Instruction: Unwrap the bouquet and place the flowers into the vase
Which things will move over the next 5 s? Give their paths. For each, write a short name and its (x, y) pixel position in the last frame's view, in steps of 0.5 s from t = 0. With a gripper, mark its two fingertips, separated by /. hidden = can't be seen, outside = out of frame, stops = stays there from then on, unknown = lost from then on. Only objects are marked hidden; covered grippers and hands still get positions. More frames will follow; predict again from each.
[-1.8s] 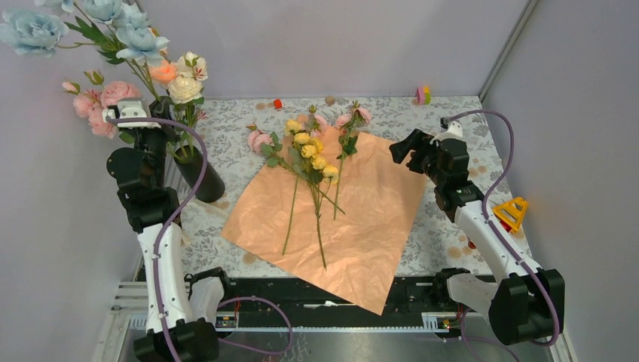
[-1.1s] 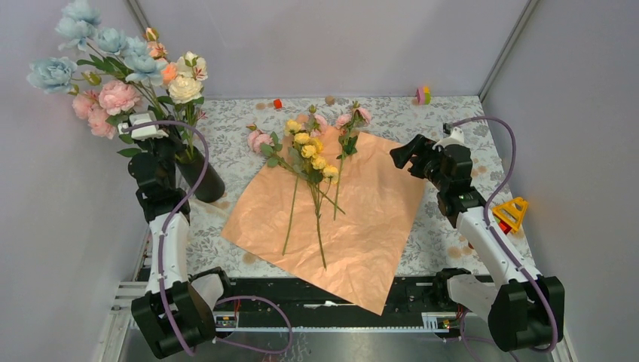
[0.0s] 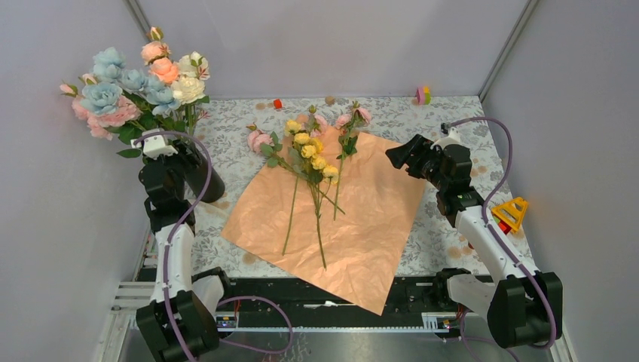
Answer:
blue flower stem: (138, 104) (138, 105) (141, 109) (150, 117) stops
yellow flower stem: (313, 175) (313, 175) (313, 175) (313, 175) (313, 175) (313, 173) (310, 165) (314, 143) (294, 120) (284, 109) (282, 105)
robot's left gripper: (176, 146)/(191, 141) (171, 156)/(196, 144) (223, 165)/(248, 158) (239, 161)/(262, 156) (241, 164)/(265, 161) (242, 165)/(265, 162) (243, 164)/(265, 161) (260, 152)/(278, 153) (293, 144)/(298, 153) (300, 152)/(302, 156) (300, 154)/(300, 154)
robot's right gripper: (387, 151)/(404, 157) (386, 153)/(402, 159) (347, 172)/(363, 173) (310, 205)/(326, 201) (312, 208)/(325, 204) (316, 209)/(324, 206) (322, 206)/(322, 206) (328, 181)/(328, 181) (308, 168)/(308, 168) (297, 168)/(297, 168) (294, 166)/(294, 166)

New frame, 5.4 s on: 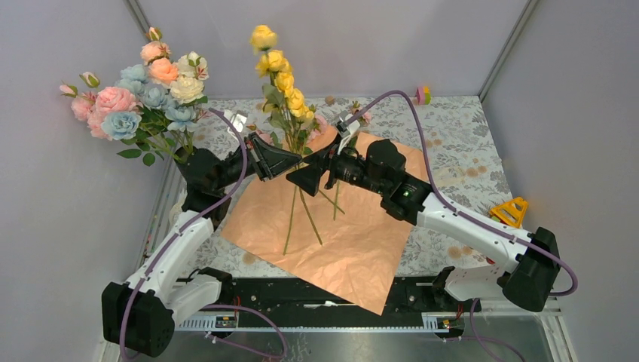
yellow flower stem: (286, 108) (247, 80) (207, 57) (162, 51) (153, 58) (149, 64) (141, 68) (131, 65) (119, 63) (125, 69) (140, 83)
robot's left gripper: (301, 156)/(302, 156) (264, 134)/(265, 134) (217, 107)/(218, 108) (174, 95)/(176, 96) (165, 95)/(167, 95) (167, 104)/(168, 104) (167, 107)/(169, 107) (159, 108)/(161, 108) (148, 102)/(149, 101) (154, 108)/(156, 108) (167, 125)/(168, 125)
robot's right gripper: (287, 174)/(303, 159) (323, 152)/(344, 144) (385, 138)/(410, 140) (399, 139)/(423, 143) (400, 141)/(423, 146) (398, 142)/(420, 147) (397, 143)/(418, 148) stops

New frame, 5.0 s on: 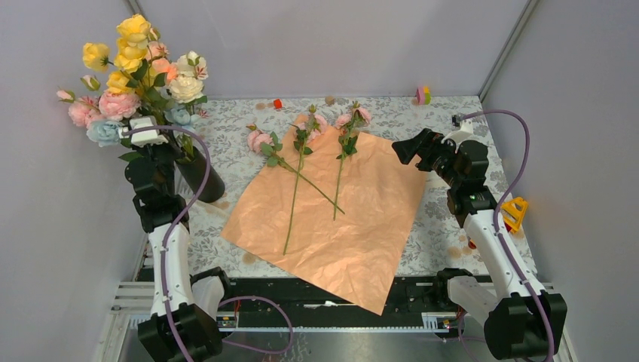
yellow flower stem: (139, 82) (150, 88) (160, 94) (155, 93) (158, 107) (162, 116) (165, 122) (165, 125) stops
robot's left gripper: (166, 124)/(168, 124) (169, 133)/(174, 131) (167, 133)/(182, 129) (168, 127)/(175, 125) (181, 141)/(182, 141) (184, 148)/(188, 146) (170, 145)/(191, 139) (182, 164)/(209, 156) (225, 182)/(248, 178) (247, 192)/(270, 189) (235, 178)/(259, 174)
robot's right gripper: (394, 143)/(414, 147) (392, 145)/(411, 149) (389, 146)/(408, 150) (387, 149)/(405, 152) (383, 151)/(400, 153) (383, 151)/(399, 153) (381, 153)/(397, 155) (378, 148)/(393, 150) (356, 159)/(372, 163) (320, 188)/(338, 190) (291, 198)/(310, 196)

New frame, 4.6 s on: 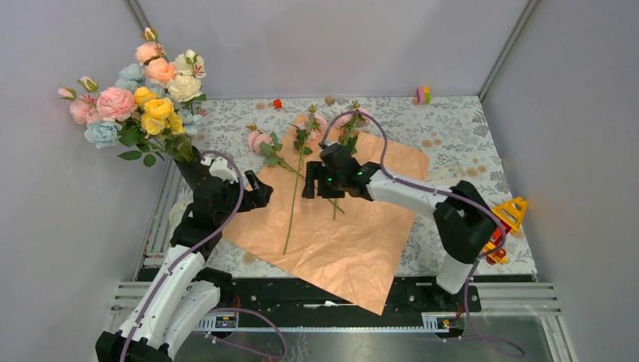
long pink rose stem: (302, 163) (302, 163) (302, 163) (306, 163) (311, 164) (313, 161) (317, 140) (309, 106) (281, 107) (269, 112) (275, 115)
robot's left gripper: (248, 191)/(271, 187) (234, 178)/(259, 176) (233, 179)/(258, 176) (232, 179)/(257, 175) (231, 178)/(257, 175) (232, 177)/(257, 175) (250, 172)/(272, 175) (286, 150)/(295, 156) (286, 137)/(292, 146) (288, 139)/(289, 140) (289, 143)/(289, 144)
robot's right gripper: (304, 195)/(323, 195) (293, 197)/(310, 194) (291, 194)/(305, 190) (304, 195)/(313, 192) (313, 191)/(315, 191) (320, 193)/(320, 193) (320, 180)/(320, 180) (314, 161)/(314, 161) (301, 173)/(301, 173) (296, 179)/(296, 179) (291, 185)/(304, 167)

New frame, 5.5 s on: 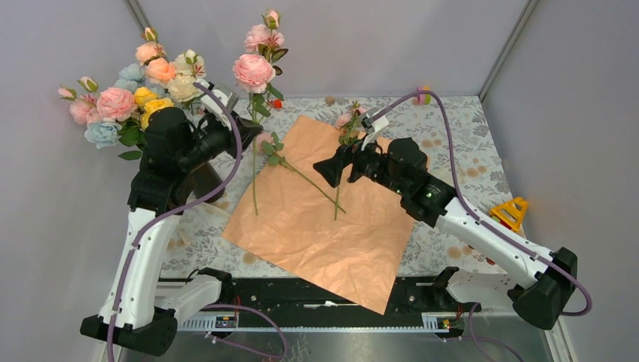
yellow flower stem: (165, 128) (165, 128) (165, 128) (165, 128) (165, 128) (165, 128) (161, 130) (157, 132) (156, 133) stops
long pink rose stem: (259, 90) (225, 62) (195, 35) (185, 32) (192, 44) (198, 66) (191, 75) (185, 84) (182, 93) (179, 100) (178, 103)
robot's left gripper: (261, 125)/(261, 125) (226, 97)/(226, 97) (195, 60)/(196, 60) (187, 58)/(188, 59) (196, 78)/(196, 78) (200, 99)/(201, 99) (200, 108)/(201, 109) (195, 110)/(196, 110) (192, 120)/(192, 120) (191, 129)/(191, 129) (188, 130)/(189, 130)
robot's right gripper: (314, 164)/(336, 150) (351, 150)/(376, 144) (368, 148)/(394, 144) (371, 147)/(396, 145) (371, 147)/(396, 146) (370, 148)/(395, 147) (369, 150)/(393, 149) (368, 150)/(392, 150) (365, 152)/(389, 152) (361, 154)/(384, 154) (360, 154)/(383, 155)

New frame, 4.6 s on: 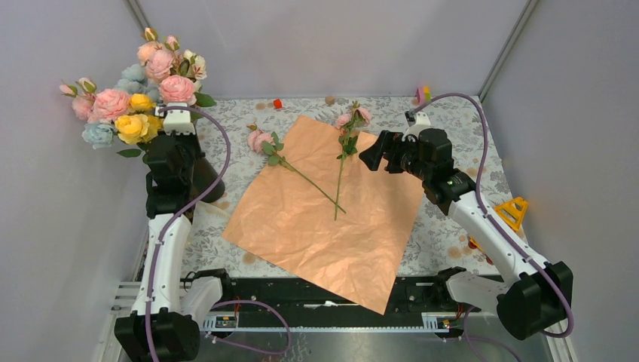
robot's left gripper: (190, 129)/(191, 129) (187, 131)/(190, 131) (187, 133)/(201, 132) (189, 140)/(213, 139) (223, 149)/(245, 154) (253, 168)/(272, 170) (244, 169)/(264, 171) stops
robot's right gripper: (361, 154)/(383, 154) (360, 154)/(383, 155) (360, 154)/(382, 155) (359, 155)/(381, 155) (359, 154)/(379, 153) (334, 179)/(353, 171) (315, 186)/(330, 179) (316, 194)/(326, 188) (319, 192)/(323, 190) (317, 192)/(317, 192) (304, 201)/(304, 201)

